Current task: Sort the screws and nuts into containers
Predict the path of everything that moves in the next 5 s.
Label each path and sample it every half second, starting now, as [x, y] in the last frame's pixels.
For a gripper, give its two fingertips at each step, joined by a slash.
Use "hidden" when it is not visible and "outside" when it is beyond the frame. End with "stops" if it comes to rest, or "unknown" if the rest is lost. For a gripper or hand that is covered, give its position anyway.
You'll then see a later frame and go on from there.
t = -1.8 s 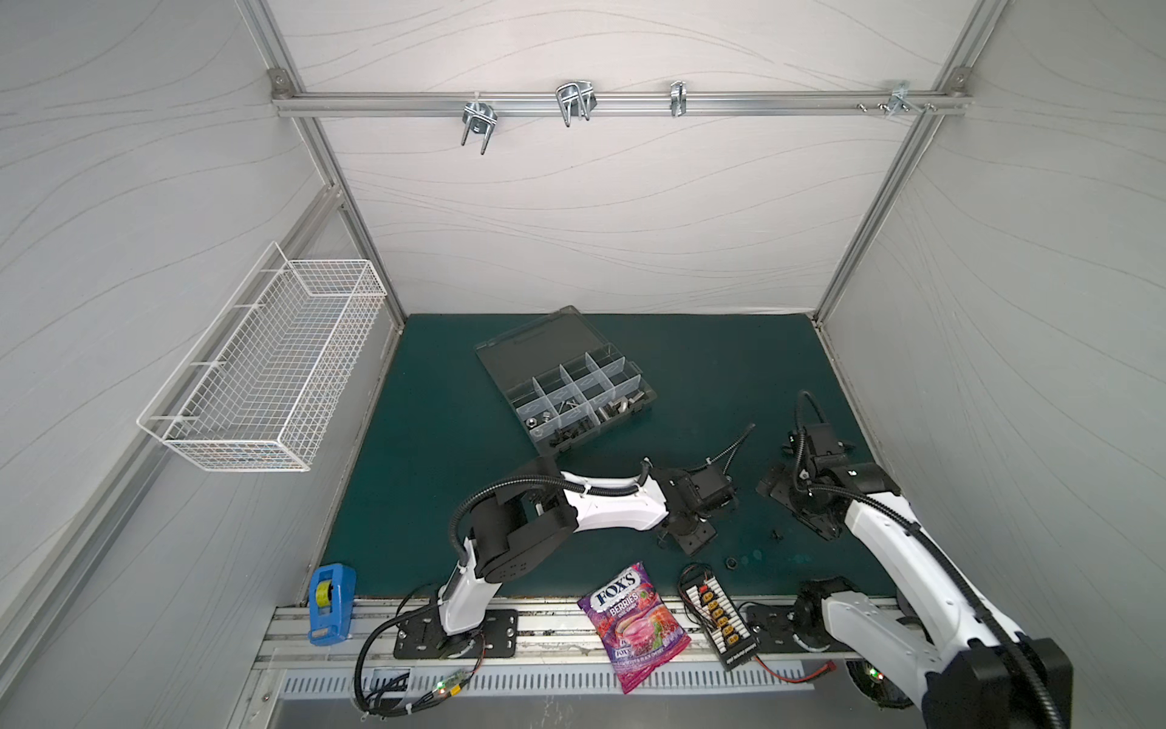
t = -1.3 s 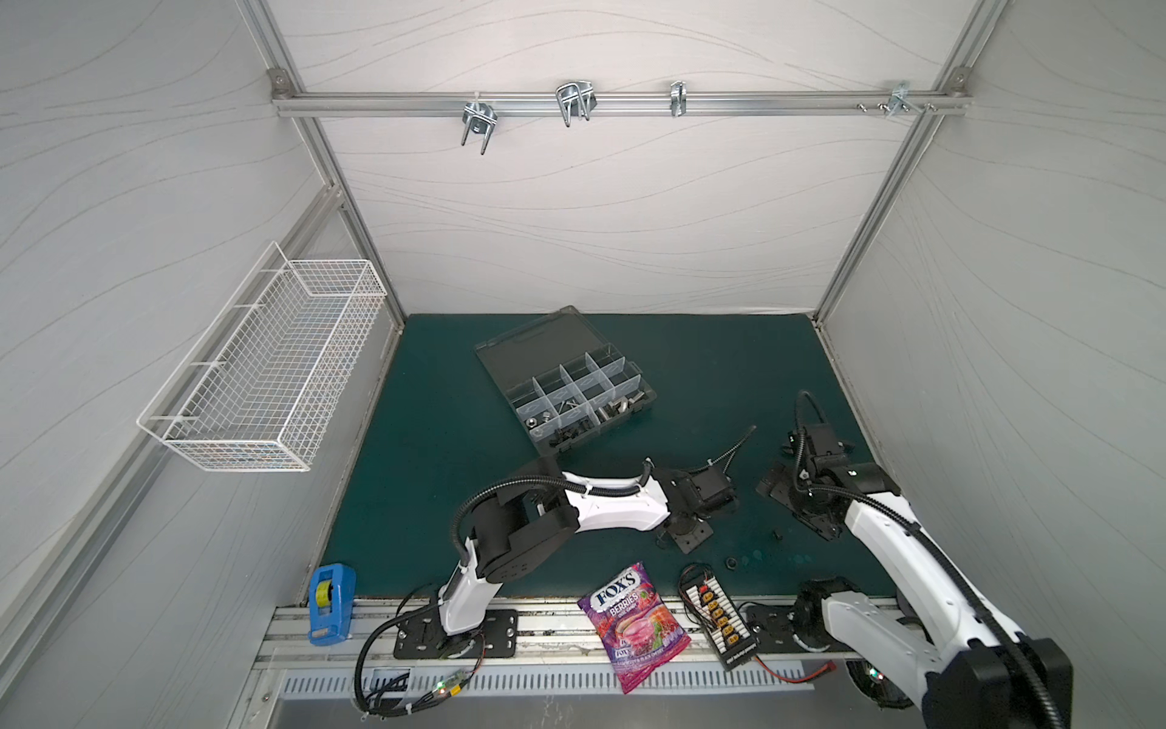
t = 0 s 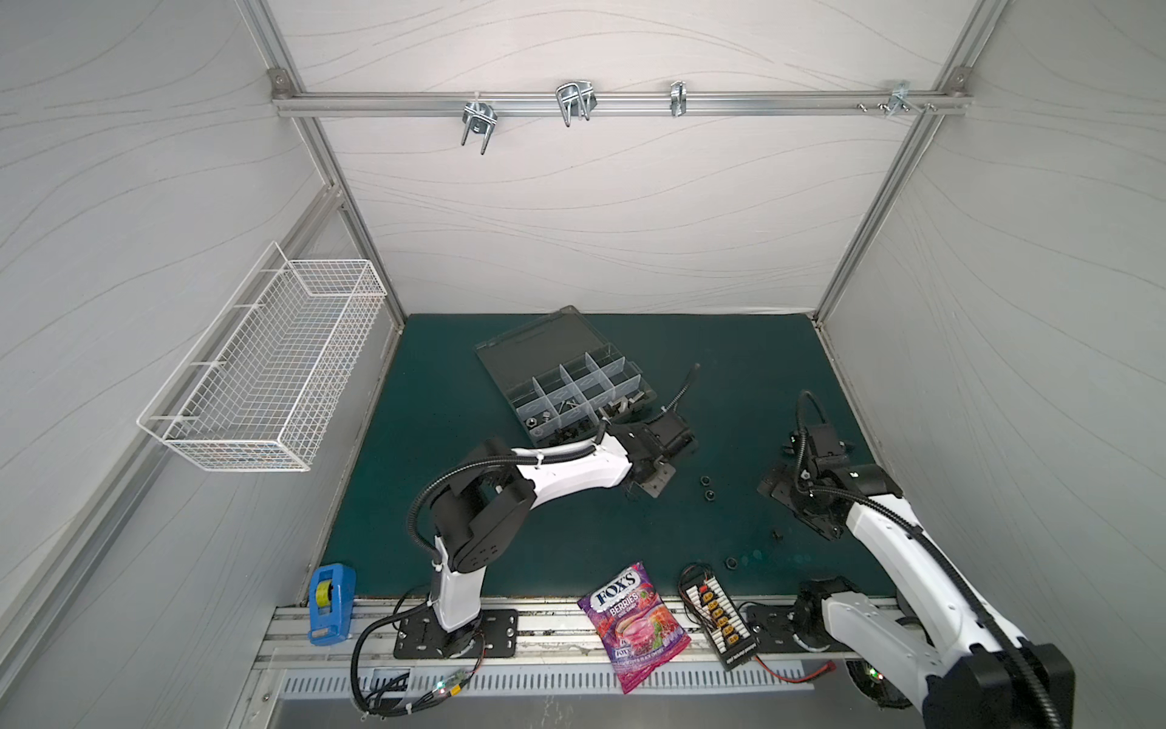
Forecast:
left gripper: [683, 448]/[685, 452] [639, 428]/[642, 431] [596, 408]/[599, 411] [552, 388]/[556, 390] [548, 384]/[555, 386] [545, 379]/[554, 383] [520, 396]/[531, 401] [507, 428]/[518, 433] stops
right gripper: [780, 472]/[793, 467] [780, 472]/[793, 467] [780, 472]/[793, 467] [780, 472]/[793, 467] [781, 474]/[793, 468] [782, 476]/[794, 470] [776, 488]/[789, 482] [771, 511]/[782, 504] [771, 523]/[782, 516] [771, 532]/[782, 527] [771, 536]/[782, 530]

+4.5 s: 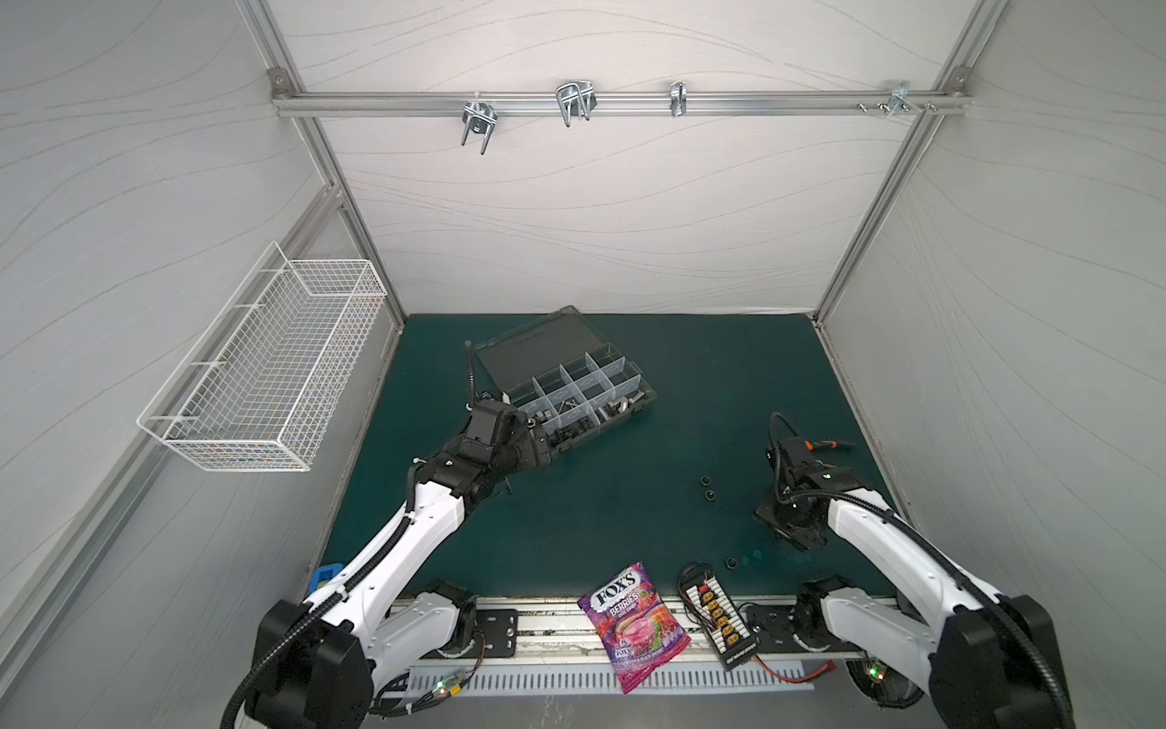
right gripper: [771, 532]/[782, 527] [771, 536]/[782, 530] [772, 536]/[780, 530] [773, 536]/[779, 531] [774, 536]/[778, 532] [772, 534]/[776, 530] [762, 496]/[765, 492] [672, 414]/[675, 410] [621, 385]/[625, 381] [603, 375]/[607, 372] [597, 376]/[601, 372]

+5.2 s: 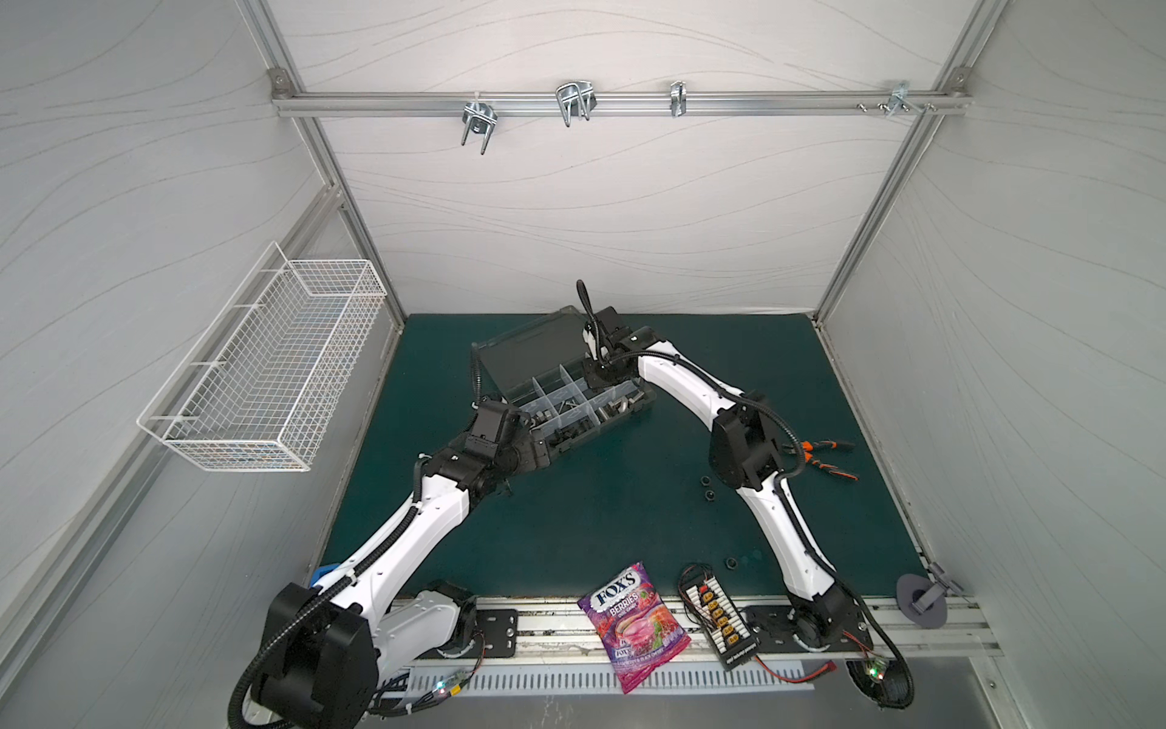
right gripper: [596, 377]/[599, 374] [596, 383]/[603, 375] [652, 422]/[659, 415] [707, 490]/[714, 482] [733, 536]/[738, 527] [733, 554]/[739, 545] [728, 562]/[734, 553] [727, 564]/[732, 558] [727, 558]/[731, 554] [708, 507]/[712, 503] [665, 450]/[668, 447]

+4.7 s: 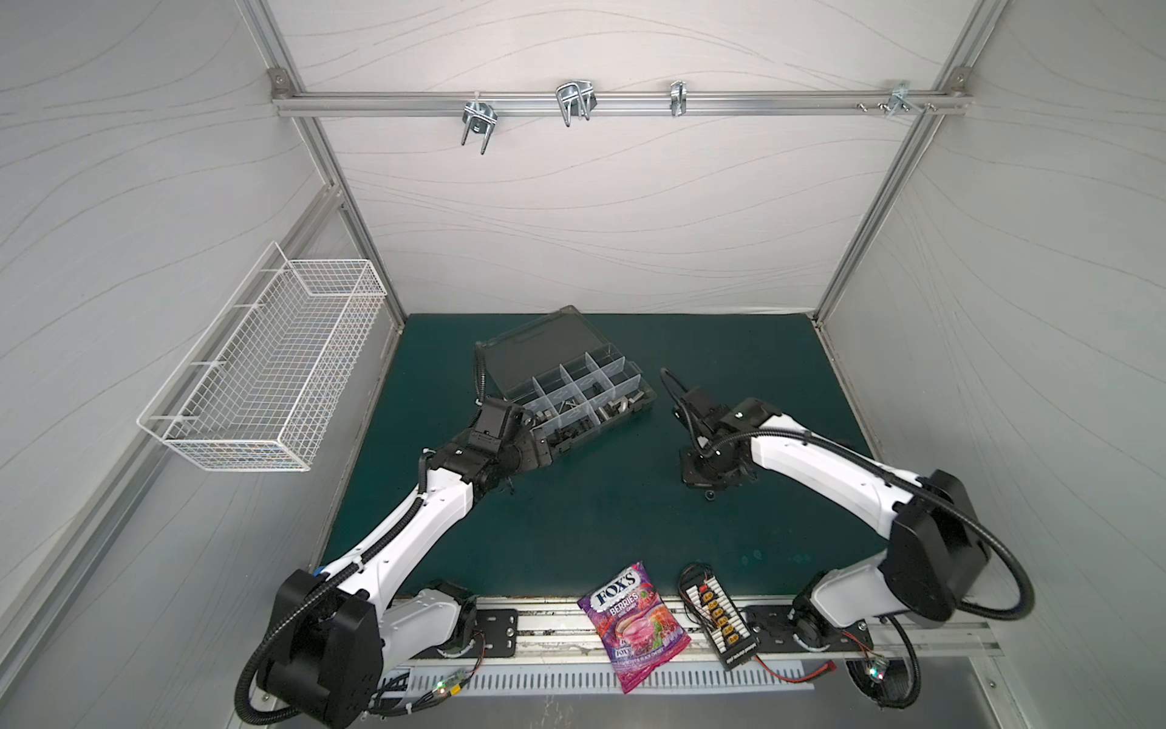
right gripper: [691, 479]/[694, 476] [648, 431]/[651, 427] [605, 383]/[609, 379] [598, 377]/[601, 374] [596, 378]/[602, 372] [609, 375]/[616, 367] [643, 398]/[650, 391] [679, 447]/[685, 439] [697, 480]/[702, 471] [704, 494]/[709, 486] [706, 496]/[711, 491]

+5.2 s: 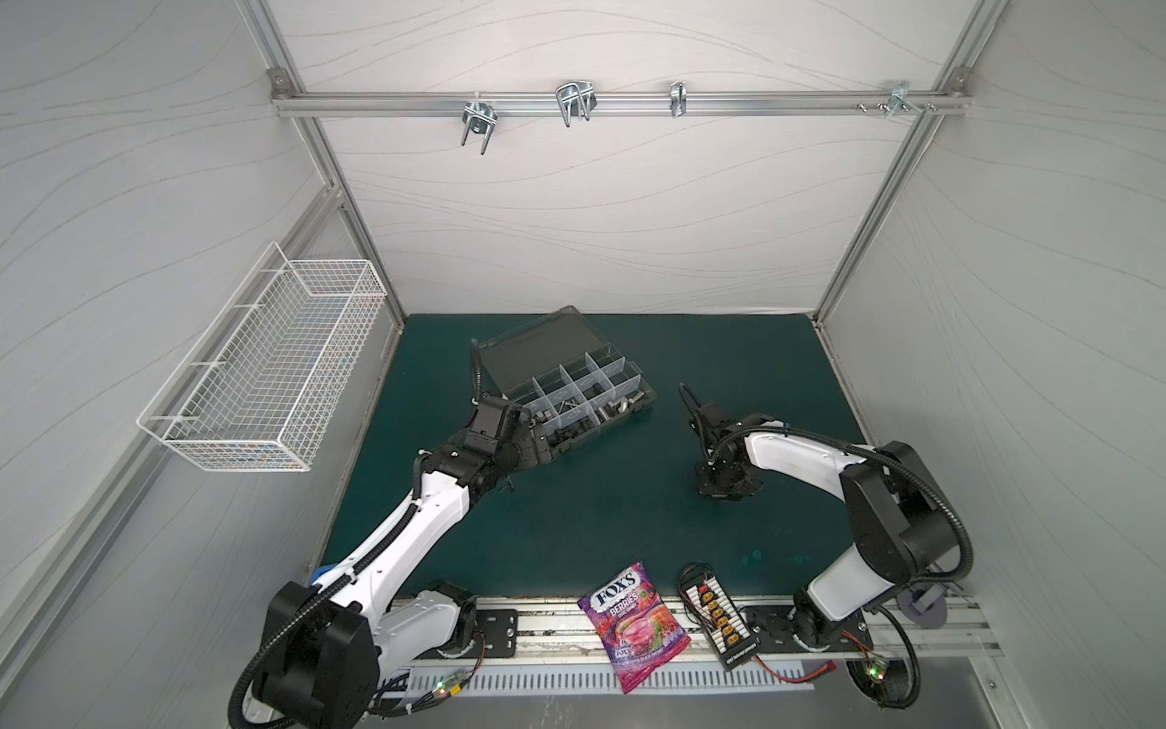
right gripper: [707, 496]/[711, 492] [695, 464]/[698, 461] [676, 428]/[680, 425] [629, 386]/[632, 383] [603, 379]/[607, 376] [594, 381]/[598, 377] [592, 381]/[598, 375] [592, 381]/[599, 374] [619, 388]/[627, 381] [663, 432]/[670, 425] [691, 468]/[696, 461]

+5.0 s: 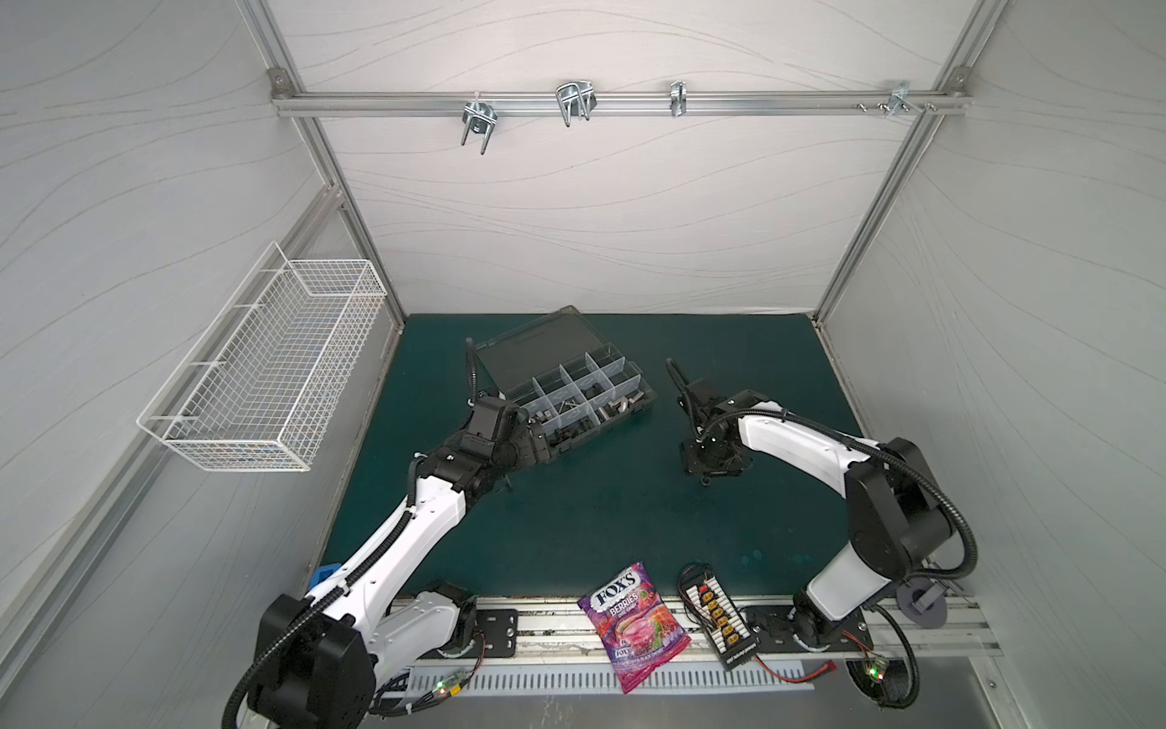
right gripper: [691, 468]/[696, 461] [698, 481]/[703, 474] [701, 483]/[707, 476] [703, 481]/[707, 477] [699, 476]/[703, 472] [675, 445]/[678, 441] [637, 404]/[640, 401] [615, 388]/[619, 384] [604, 385]/[608, 382] [597, 382]/[600, 378] [594, 382]/[601, 376]

